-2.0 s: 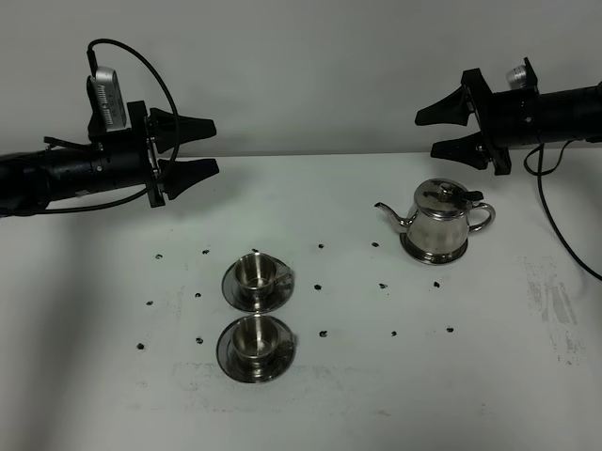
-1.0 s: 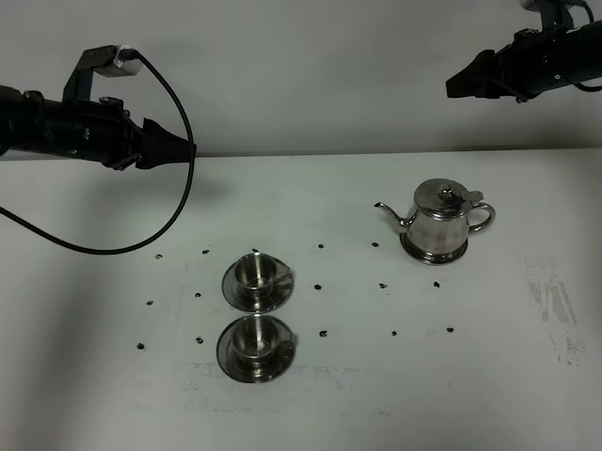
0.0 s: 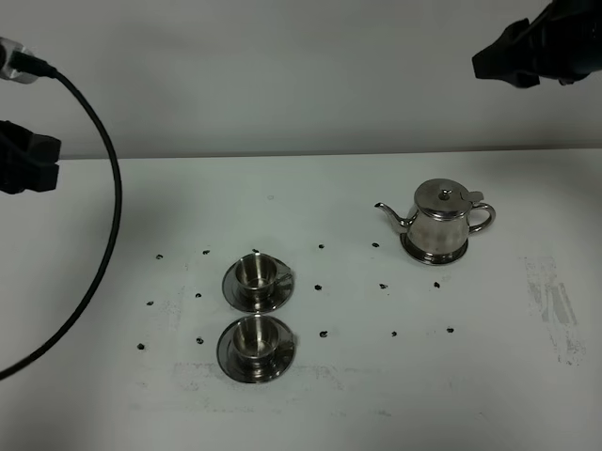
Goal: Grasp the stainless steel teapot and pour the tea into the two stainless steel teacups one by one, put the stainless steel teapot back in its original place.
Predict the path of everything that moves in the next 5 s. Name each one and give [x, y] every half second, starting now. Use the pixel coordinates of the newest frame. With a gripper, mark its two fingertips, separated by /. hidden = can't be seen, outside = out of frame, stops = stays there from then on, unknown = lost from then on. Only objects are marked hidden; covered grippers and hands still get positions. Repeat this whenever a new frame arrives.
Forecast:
left gripper: [60, 147]/[56, 179] [42, 279]/[24, 315] outside outside outside outside outside outside outside outside outside
right gripper: [474, 67]/[515, 78] [491, 140]/[498, 118] [459, 159]/[466, 130] [446, 165]/[455, 134] [447, 163]/[456, 132] [447, 163]/[456, 132] [447, 163]/[456, 132] [443, 157]/[453, 128] [426, 125]/[435, 111] [467, 131]/[479, 133] [477, 150]/[492, 156]

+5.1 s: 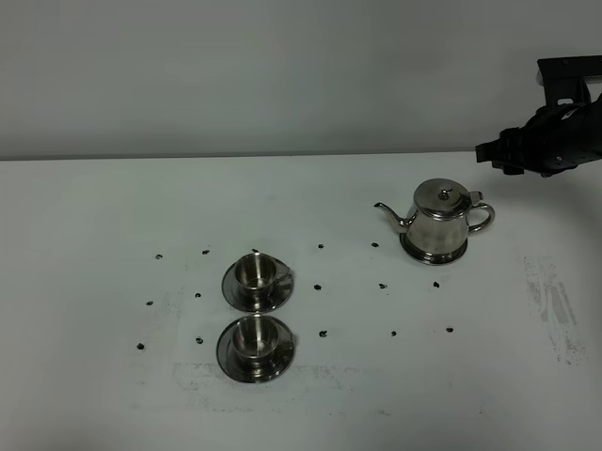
right gripper: [477, 153]/[492, 160] [470, 176]/[485, 184] [466, 193]/[480, 202] [465, 203]/[478, 214] [473, 197]/[486, 210] [490, 183]/[503, 195] [493, 188]/[506, 197] [476, 223]/[488, 225] [463, 239]/[477, 236] [454, 224]/[478, 220] [445, 210]/[479, 204]

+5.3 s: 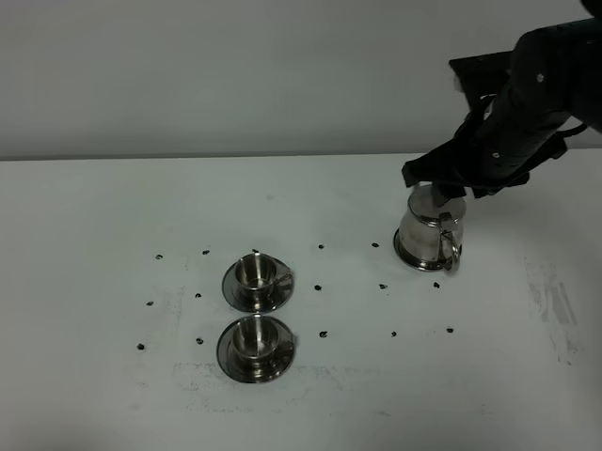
stainless steel teapot: [432, 224] [432, 224] [432, 224] [432, 224] [433, 223] [430, 220] [426, 218] [425, 214] [420, 192] [386, 175] [339, 226]
right gripper: [439, 201]/[480, 194] [438, 214]/[476, 207] [436, 228]/[472, 220] [435, 238]/[470, 229] [438, 244]/[471, 235] [445, 245]/[458, 240] [442, 244]/[453, 239] [443, 239]/[454, 234] [442, 219]/[452, 215] [415, 211]/[424, 206] [384, 254]/[390, 247]

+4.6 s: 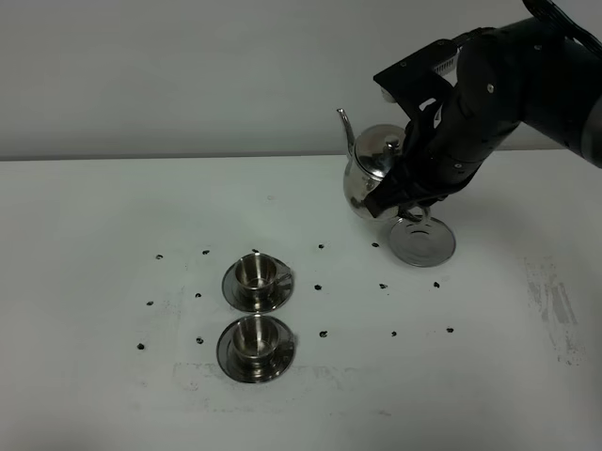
stainless steel teapot: [379, 172] [328, 240] [321, 284] [328, 300] [335, 316] [335, 321] [330, 309] stops
right gripper: [409, 210]/[419, 204] [378, 266]/[382, 258] [373, 299]/[374, 290] [377, 306]/[377, 298] [381, 314]/[380, 305] [380, 315]/[379, 307] [375, 304]/[374, 296] [373, 300]/[371, 292] stops

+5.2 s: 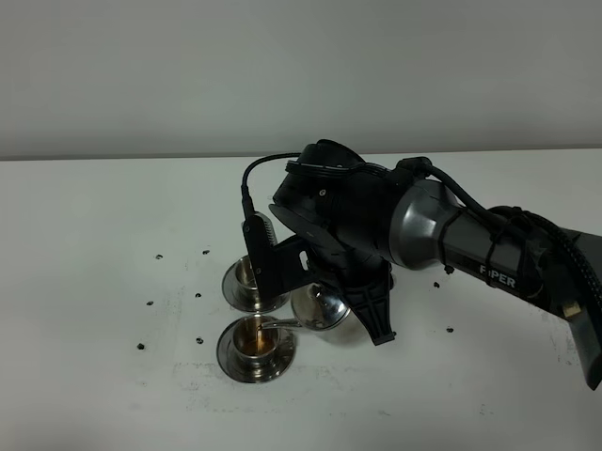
right gripper: [372, 299]/[370, 290] [373, 298]/[371, 289] [374, 295]/[372, 286] [375, 295]/[373, 287] [376, 299]/[374, 290] [377, 301]/[375, 292] [374, 297]/[372, 289] [372, 294]/[370, 285] [368, 290]/[366, 282] [365, 287]/[362, 279] [362, 288]/[359, 279]

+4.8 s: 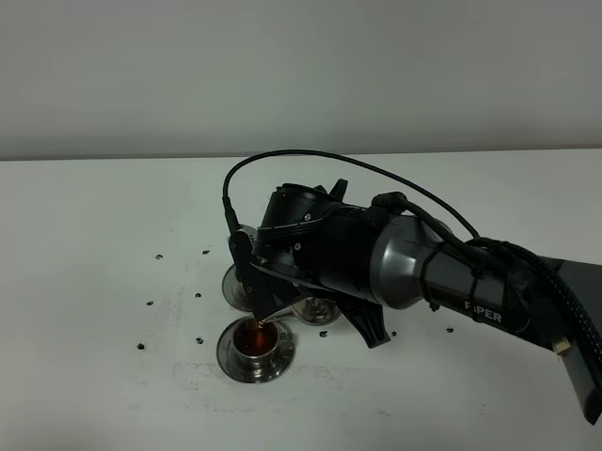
stainless steel teapot: [327, 298] [328, 296] [329, 294] [329, 295] [330, 302] [321, 310] [313, 303] [288, 292] [305, 316] [324, 334] [334, 331]
right gripper: [362, 288]/[359, 280] [362, 286]/[359, 278] [362, 284]/[359, 275] [362, 283]/[360, 275] [364, 290]/[361, 282] [359, 303]/[357, 294] [357, 302]/[356, 293] [340, 306]/[343, 297] [357, 341]/[362, 333] [369, 361]/[374, 354] [377, 355]/[382, 348]

